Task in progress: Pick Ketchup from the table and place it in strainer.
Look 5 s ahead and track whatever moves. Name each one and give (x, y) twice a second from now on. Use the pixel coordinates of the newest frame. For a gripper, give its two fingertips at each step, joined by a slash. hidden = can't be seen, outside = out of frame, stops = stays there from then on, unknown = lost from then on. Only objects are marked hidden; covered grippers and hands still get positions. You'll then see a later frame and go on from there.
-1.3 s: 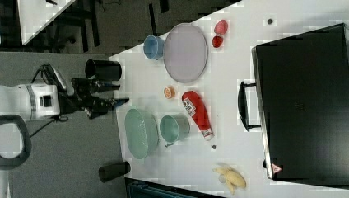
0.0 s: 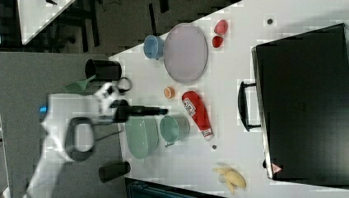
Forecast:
red plush ketchup bottle: (197, 113) (197, 113) (197, 113) (196, 113) (191, 113) (165, 117) (138, 122) (115, 127) (122, 136) (131, 134) (140, 133)
black robot gripper: (166, 111)/(168, 112) (182, 108)/(184, 109) (191, 106)/(194, 107) (197, 108)/(200, 109) (197, 110)/(201, 111) (171, 114)/(174, 116) (144, 119)/(148, 120) (121, 125)/(125, 126) (126, 134)/(129, 135) (127, 129)/(131, 129) (128, 123)/(132, 124)

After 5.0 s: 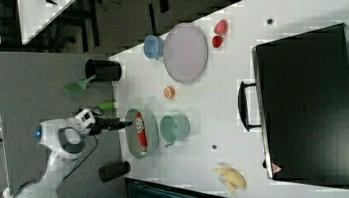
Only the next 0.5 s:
black robot gripper: (128, 123)/(133, 123) (102, 106)/(113, 117)

